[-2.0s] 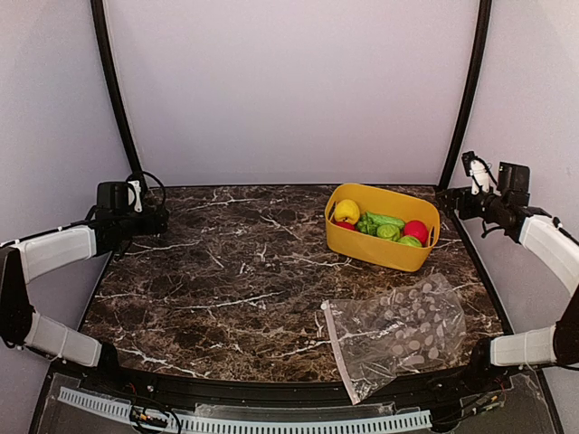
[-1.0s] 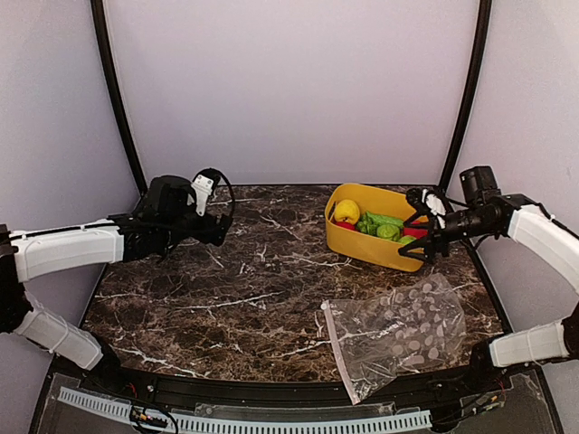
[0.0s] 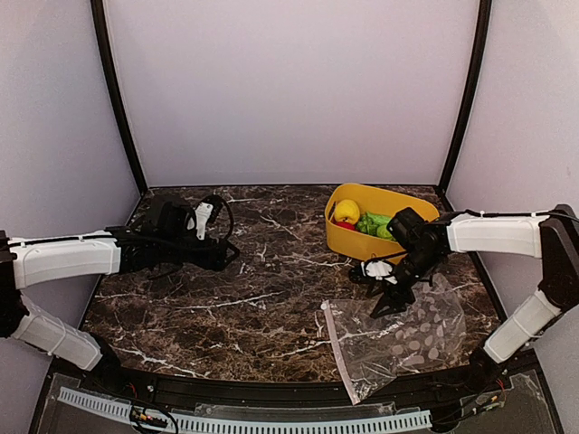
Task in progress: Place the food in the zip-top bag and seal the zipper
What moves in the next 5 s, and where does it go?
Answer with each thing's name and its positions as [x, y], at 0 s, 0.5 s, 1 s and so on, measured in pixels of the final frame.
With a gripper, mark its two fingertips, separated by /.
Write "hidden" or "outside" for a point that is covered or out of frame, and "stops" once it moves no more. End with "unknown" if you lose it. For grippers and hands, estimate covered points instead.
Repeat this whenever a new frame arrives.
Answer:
clear zip-top bag: [395, 333] [397, 333] [333, 304] [292, 286] [290, 287] [290, 287] [290, 287] [290, 287] [280, 294] [269, 301] [270, 301]
yellow plastic basket: [382, 227] [382, 227] [382, 227] [382, 227] [382, 227] [382, 227] [381, 226] [377, 228] [391, 255] [390, 270] [390, 270]
round green fruit: [388, 234] hidden hidden [388, 234] [388, 234] [388, 234] [388, 234] [382, 237] [390, 266] [387, 284] [387, 284]
yellow apple: [346, 212] [346, 212] [346, 212] [346, 212] [346, 212] [346, 212] [346, 211] [351, 206] [371, 226] [369, 240] [369, 240]
red apple: [345, 230] [345, 230] [345, 230] [345, 230] [345, 230] [345, 230] [345, 228] [339, 219] [352, 237] [348, 252] [348, 252]
robot's left gripper: [216, 245]/[238, 252] [224, 249]/[244, 255] [206, 236]/[227, 240] [181, 235]/[202, 236] [192, 248]/[214, 250] [191, 247]/[213, 248] [190, 248]/[212, 249] [187, 249]/[209, 250] [182, 255]/[205, 252] [192, 269]/[220, 264] [199, 280]/[220, 277]
robot's right gripper: [373, 316]/[368, 297] [365, 313]/[364, 308] [315, 260]/[315, 259] [286, 239]/[288, 230] [372, 186]/[379, 180] [376, 195]/[382, 190] [381, 190]/[387, 185] [394, 197]/[394, 197] [419, 228]/[420, 227] [413, 245]/[420, 245] [413, 218]/[417, 213]

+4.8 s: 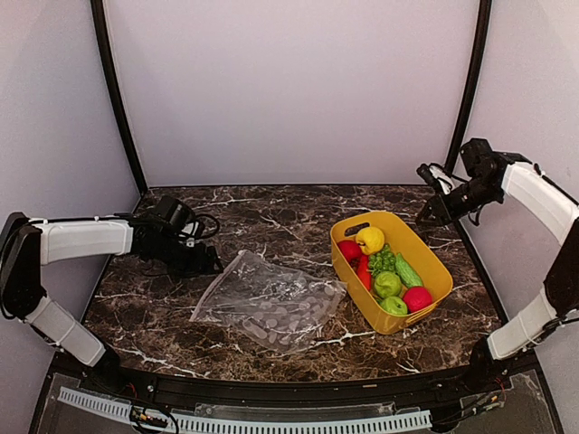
clear zip-top bag: [269, 301] [272, 302] [272, 294] [240, 239] [221, 218] [225, 213] [237, 215] [246, 218] [249, 219] [250, 222] [249, 226]
robot's left gripper: [199, 274]/[222, 270] [203, 295]/[216, 294] [218, 289]/[219, 289] [197, 236]/[197, 236] [212, 201]/[212, 201] [247, 226]/[248, 226] [259, 223]/[260, 223] [269, 229]/[270, 229] [271, 226]/[271, 226] [268, 230]/[279, 232] [253, 221]/[265, 225]
robot's right gripper: [417, 222]/[424, 219] [371, 254]/[368, 242] [350, 287]/[345, 275] [342, 275]/[338, 264] [309, 216]/[312, 209] [286, 217]/[292, 219] [276, 195]/[282, 200] [275, 193]/[281, 197] [276, 196]/[281, 201] [278, 205]/[279, 206] [277, 207]/[278, 208]

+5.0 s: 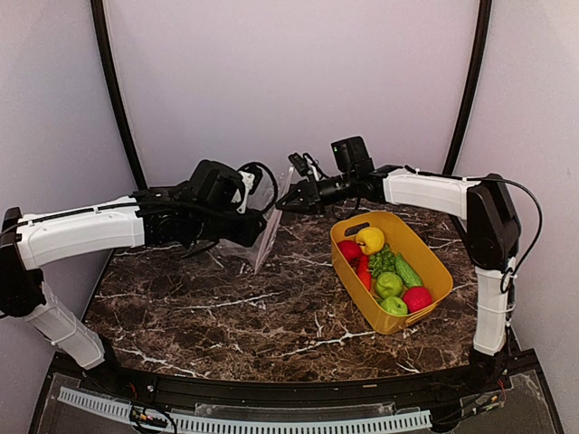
clear zip-top bag: [249, 226] [251, 227] [249, 225] [246, 222] [244, 221] [244, 225] [243, 223] [238, 224] [235, 226] [241, 230] [244, 233]
robot's left gripper: [252, 221]/[265, 225] [265, 237]/[273, 241] [266, 228]/[267, 229] [263, 226]/[264, 226] [261, 220]/[263, 220] [252, 216]/[265, 218] [247, 210]/[247, 210] [228, 196]/[229, 196] [234, 211]/[235, 212] [253, 223]/[253, 223] [253, 231]/[254, 232]
robot's right gripper: [277, 207]/[279, 208] [277, 206]/[279, 208] [277, 204]/[282, 209] [285, 204]/[294, 208] [276, 199]/[277, 200] [273, 208]/[273, 208] [276, 218]/[276, 219] [277, 210]/[284, 213] [336, 189]/[340, 183] [377, 261]/[385, 247] [386, 284]/[395, 267]

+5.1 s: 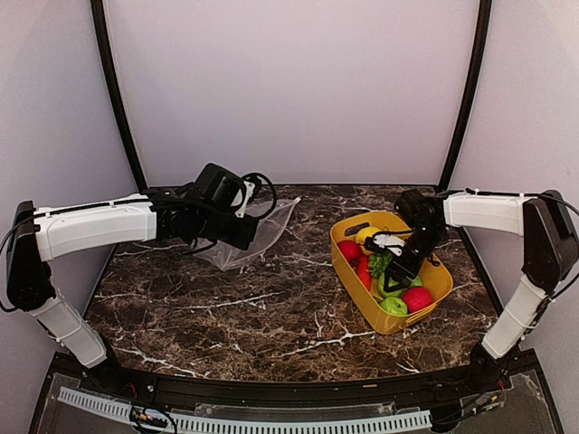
round green fruit: [390, 286] [390, 270] [365, 224] [312, 202] [291, 209] [266, 224] [224, 261] stops
robot's left gripper: [253, 231]/[254, 231] [256, 232]/[257, 232] [267, 228]/[268, 228] [273, 228]/[274, 228] [268, 206]/[269, 206] [268, 208]/[269, 208] [263, 210]/[264, 210] [261, 213]/[262, 213] [262, 219]/[263, 219] [262, 220]/[264, 220] [262, 225]/[264, 225]
robot's right gripper: [387, 289]/[396, 273] [388, 273]/[395, 260] [369, 224]/[373, 212] [313, 198]/[313, 190] [291, 209]/[294, 206] [272, 207]/[281, 197] [322, 192]/[329, 175] [377, 225]/[388, 212] [380, 238]/[394, 225] [367, 233]/[382, 224] [363, 237]/[378, 230]

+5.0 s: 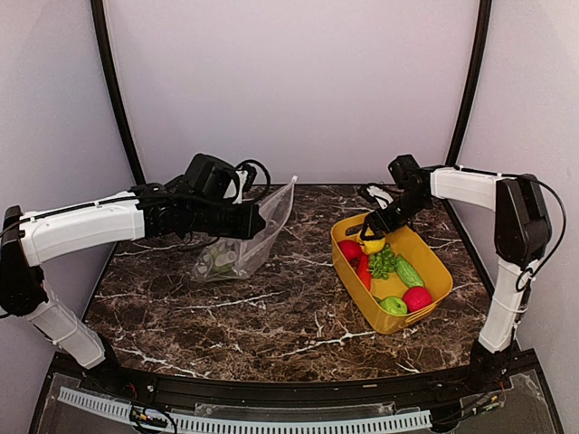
yellow apple: [371, 241] [375, 235] [382, 205] [338, 171] [298, 181] [292, 193] [293, 205] [290, 204] [286, 214] [252, 232] [235, 240]
robot's left gripper: [262, 225]/[264, 225] [263, 225]/[265, 225] [267, 229]/[269, 229] [275, 223]/[276, 223] [275, 221]/[277, 221] [275, 218]/[276, 218] [273, 212]/[274, 212] stops
robot's right gripper: [363, 237]/[379, 229] [369, 231]/[383, 224] [378, 202]/[390, 192] [341, 165]/[344, 158] [301, 174]/[303, 173] [295, 185]/[299, 185] [291, 202]/[301, 197] [286, 194]/[302, 182] [295, 200]/[314, 184] [289, 208]/[309, 195] [288, 212]/[302, 207]

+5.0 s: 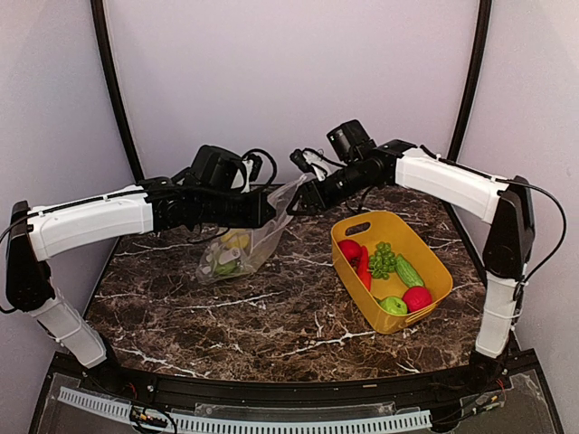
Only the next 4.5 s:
clear zip-top bag: [250, 235] [247, 235] [246, 235] [245, 236] [243, 236] [239, 235] stops
robot's left gripper: [273, 214]/[275, 214] [269, 218]/[272, 218] [266, 221]/[275, 222] [256, 213]/[267, 214] [259, 216]/[260, 216] [253, 206]/[254, 206] [246, 210]/[247, 210] [244, 212]/[245, 212] stops
robot's right gripper: [288, 212]/[302, 207] [282, 208]/[292, 206] [284, 204]/[285, 204] [284, 207]/[285, 207] [285, 208]/[286, 208] [309, 197]/[315, 192] [362, 227]/[372, 222] [353, 245]/[365, 242] [345, 245]/[357, 245] [342, 252]/[355, 251]

